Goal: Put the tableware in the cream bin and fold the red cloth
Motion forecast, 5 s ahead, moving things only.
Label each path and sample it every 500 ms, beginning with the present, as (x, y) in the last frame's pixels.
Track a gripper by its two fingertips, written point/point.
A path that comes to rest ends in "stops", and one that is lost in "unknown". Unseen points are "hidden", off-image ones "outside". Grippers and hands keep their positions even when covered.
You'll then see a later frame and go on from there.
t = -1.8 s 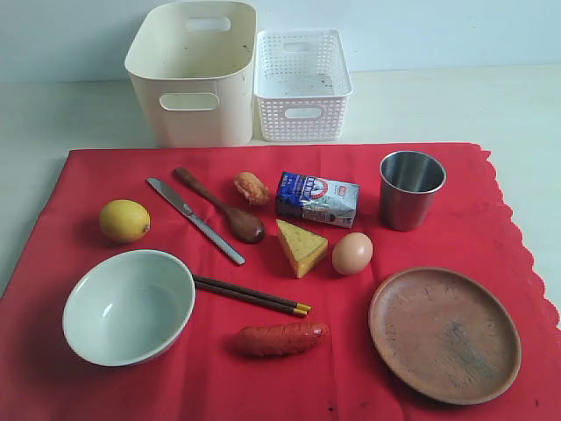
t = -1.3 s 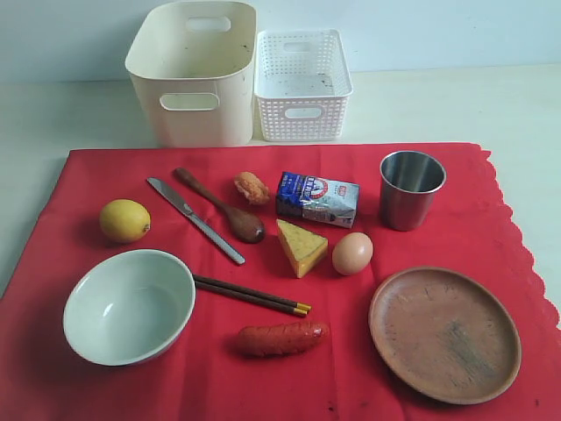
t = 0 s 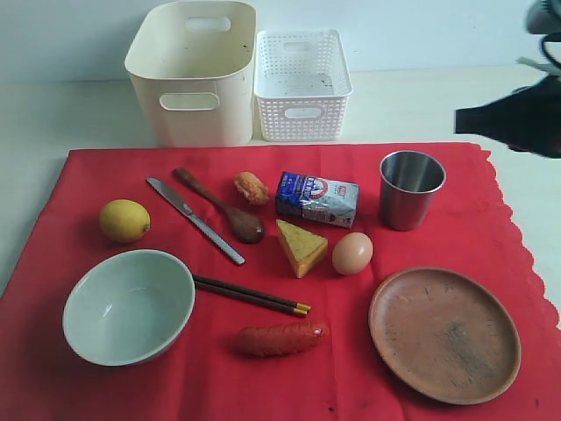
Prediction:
orange fried nugget: (251, 188) (251, 188) (251, 188) (251, 189) (252, 191) (249, 147) (285, 76) (305, 69) (316, 87) (321, 94) (321, 94)
robot's right gripper: (488, 123)/(488, 123) (359, 123)/(359, 123) (256, 155)/(284, 138) (225, 195)/(254, 172) (236, 201)/(257, 182) (226, 162)/(249, 142) (247, 74)/(274, 58) (297, 53)/(325, 45) (284, 73)/(329, 61) (306, 54)/(358, 42) (232, 95)/(257, 87)

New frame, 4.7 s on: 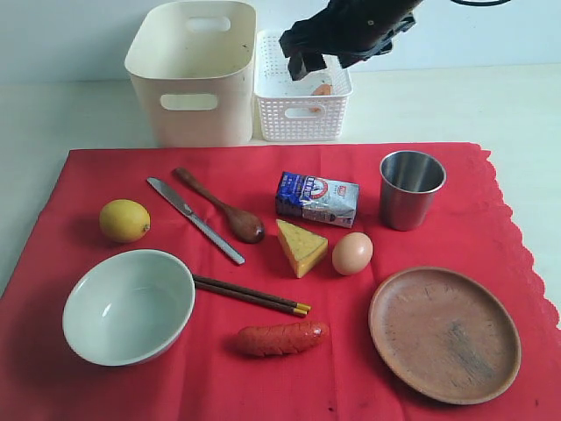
robot's right gripper: (292, 72)/(340, 61) (190, 120)/(207, 111) (151, 167)/(171, 155) (95, 211)/(143, 168) (88, 218)/(134, 174) (98, 245)/(140, 202) (102, 241)/(137, 206) (102, 241)/(137, 206) (104, 236)/(134, 206) (89, 208)/(121, 178) (171, 103)/(201, 77)

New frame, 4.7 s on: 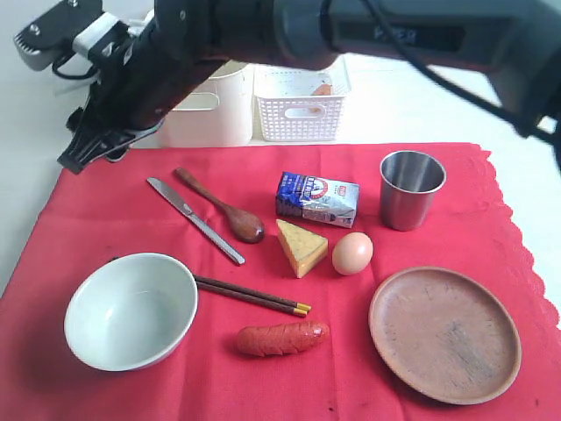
yellow lemon: hidden hidden (295, 62) (298, 72) (301, 82) (297, 104) (297, 111) (297, 111) hidden hidden hidden
robot's right gripper: (78, 155)/(111, 122) (217, 86)/(247, 65) (278, 65)/(309, 50) (280, 74)/(312, 66) (279, 79)/(312, 72) (270, 84)/(321, 72) (302, 46)/(308, 44) (318, 68)/(318, 68) (269, 145)/(270, 145) (270, 184)/(299, 152) (283, 223)/(310, 186)

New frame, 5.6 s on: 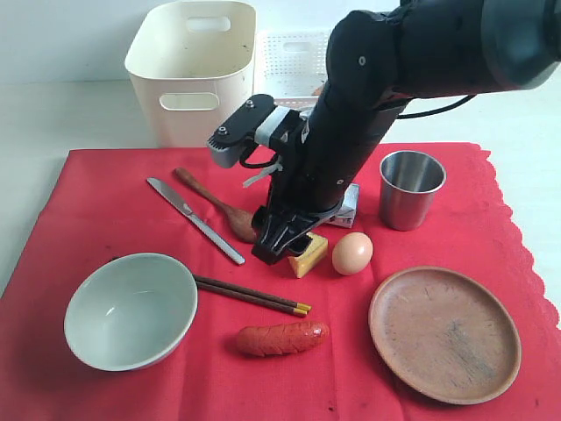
yellow cheese wedge: (301, 247) (301, 247) (301, 247) (301, 247) (296, 244) (301, 171) (314, 53) (310, 56) (311, 70) (315, 83) (321, 94)
robot's right gripper: (263, 258)/(291, 217) (273, 268)/(302, 230) (287, 271)/(316, 233) (288, 275)/(316, 237) (288, 273)/(313, 242) (257, 208)/(287, 178) (292, 79)/(326, 60) (282, 73)/(314, 58) (279, 64)/(312, 50) (290, 79)/(323, 69) (283, 67)/(329, 56)

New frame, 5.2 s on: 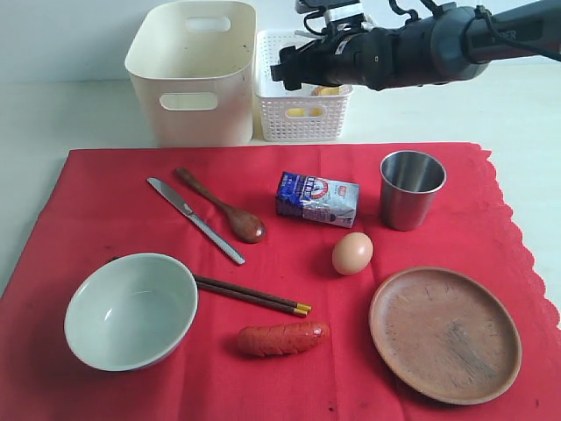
red sausage: (282, 339) (282, 339) (282, 339) (282, 339) (282, 339) (282, 339) (282, 339) (282, 339) (285, 340) (283, 328) (269, 266)
robot's right gripper: (282, 67)/(331, 57) (308, 12)/(327, 8) (363, 23)/(363, 23) (322, 109)/(322, 109) (259, 149)/(259, 149) (234, 219)/(234, 219) (241, 279)/(243, 274) (242, 360)/(272, 293) (265, 377)/(277, 335) (265, 373)/(275, 339) (240, 326)/(253, 292)

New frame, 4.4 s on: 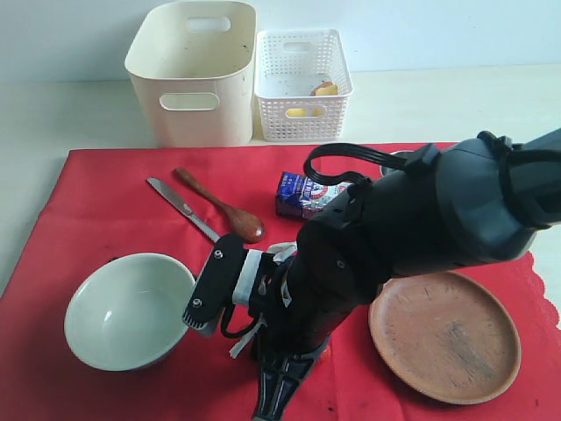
red sausage: (286, 340) (272, 278) (259, 216) (303, 108) (332, 107) (322, 91) (314, 49) (314, 51) (313, 65) (301, 89) (296, 100)
robot's right gripper: (265, 372)/(275, 339) (250, 345)/(262, 310) (232, 248)/(249, 218) (279, 96)/(301, 77) (317, 119)/(338, 106) (298, 95)/(318, 84) (290, 64)/(310, 55) (292, 62)/(312, 54) (295, 59)/(316, 54) (284, 59)/(327, 49) (279, 26)/(325, 12)

